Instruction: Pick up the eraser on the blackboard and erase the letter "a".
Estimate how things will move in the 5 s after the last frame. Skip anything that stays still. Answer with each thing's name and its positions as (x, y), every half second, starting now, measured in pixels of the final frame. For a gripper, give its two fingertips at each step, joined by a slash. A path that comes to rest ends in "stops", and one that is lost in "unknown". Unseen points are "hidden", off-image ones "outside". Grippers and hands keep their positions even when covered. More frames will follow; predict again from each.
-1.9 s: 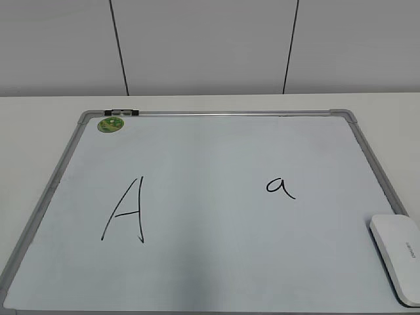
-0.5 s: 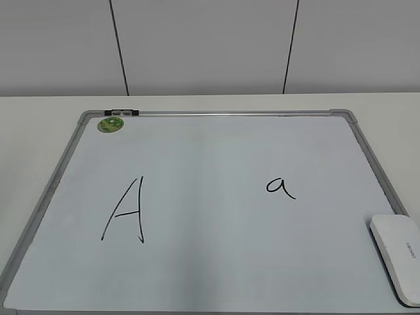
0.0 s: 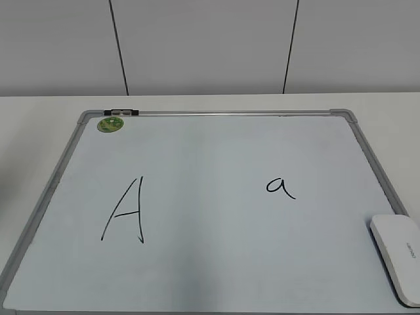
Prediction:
robot's left gripper: outside (3, 115)/(22, 116) (46, 134)/(62, 135) (60, 157)/(74, 158) (62, 171)/(76, 172) (68, 172)/(74, 172) stops
robot's right gripper: outside outside outside outside outside outside outside outside outside (403, 255)/outside (391, 262)/outside

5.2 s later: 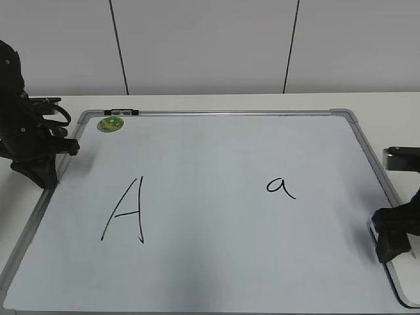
white eraser: (405, 259) (405, 259) (405, 259) (400, 232) (367, 198) (332, 187) (310, 185) (274, 195) (271, 189) (339, 149) (397, 123)
robot's right gripper: (385, 260)/outside (381, 252)/outside (383, 252)/outside (379, 233)/(417, 234) (355, 194)/(391, 195) (292, 171)/(322, 168) (284, 182)/(312, 179) (251, 195)/(278, 189) (220, 187)/(247, 182) (276, 97)/(308, 92) (376, 117)/(413, 116)

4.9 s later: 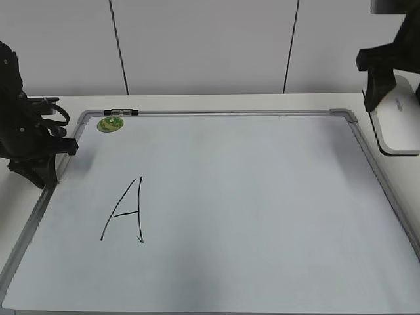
white eraser: (396, 116) (401, 164) (391, 186) (383, 191) (377, 186) stops
robot's left gripper: (69, 173)/(76, 172) (69, 173)/(76, 172) (69, 173)/(76, 172) (69, 173)/(76, 172) (69, 173)/(76, 172) (69, 173)/(76, 172) (61, 169)/(80, 169) (36, 149)/(73, 150) (15, 121)/(52, 123) outside/(21, 147) outside
robot's right gripper: (368, 105)/(406, 104) (376, 154)/(412, 155) (365, 185)/(399, 187) (363, 184)/(396, 186) (356, 176)/(388, 178) (354, 181)/(387, 182) (355, 161)/(395, 162) (360, 151)/(397, 154) (374, 139)/(412, 143) (379, 145)/outside outside

